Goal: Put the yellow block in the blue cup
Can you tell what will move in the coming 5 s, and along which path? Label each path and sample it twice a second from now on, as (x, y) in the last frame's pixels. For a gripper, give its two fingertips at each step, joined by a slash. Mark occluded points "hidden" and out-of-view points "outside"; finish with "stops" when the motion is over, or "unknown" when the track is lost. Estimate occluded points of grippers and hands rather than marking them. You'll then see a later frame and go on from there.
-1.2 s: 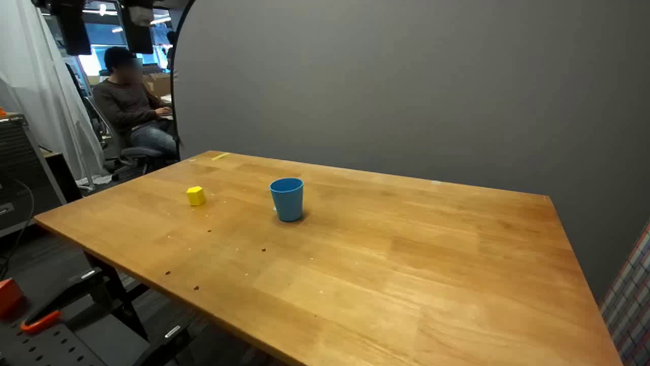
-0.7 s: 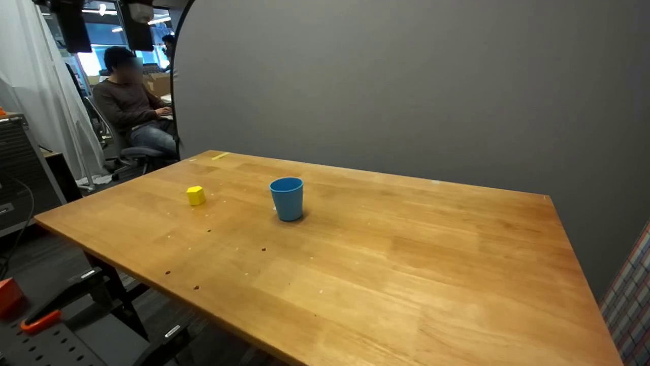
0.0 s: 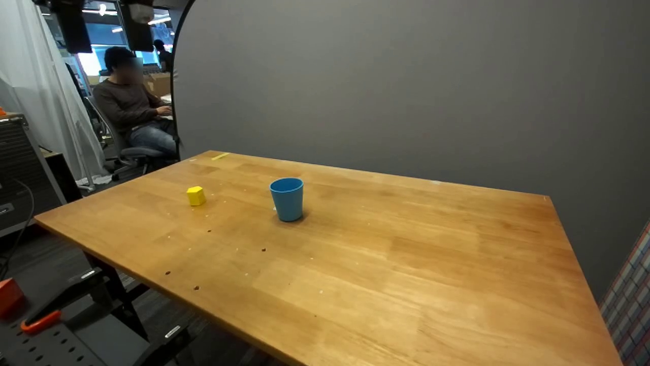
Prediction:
yellow block: (196, 196) (196, 196) (196, 196) (196, 196) (196, 196) (196, 196) (200, 193) (230, 167) (260, 142) (284, 127) (284, 159)
gripper: (142, 49)/(84, 54) (167, 63)/(115, 60) (188, 90)/(147, 87) (192, 132)/(156, 130) (200, 159)/(166, 158) (207, 176)/(176, 177) (213, 189)/(184, 191) (212, 194)/(199, 195) (249, 153)/(237, 154) (296, 121)/(286, 123) (288, 155)/(279, 154)

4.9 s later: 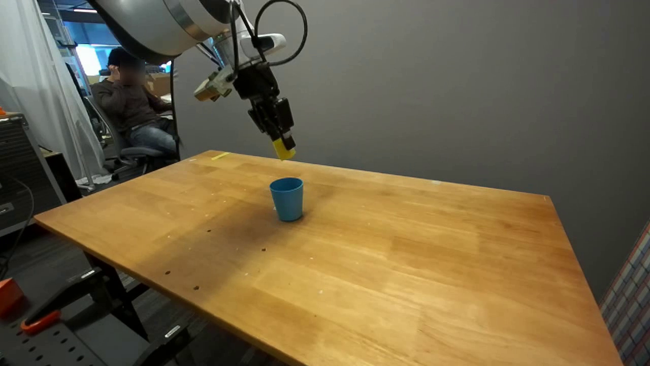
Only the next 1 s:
yellow block: (284, 148) (283, 188) hidden
gripper: (291, 146)/(282, 147) (284, 171)/(274, 169) (290, 145)/(270, 143)

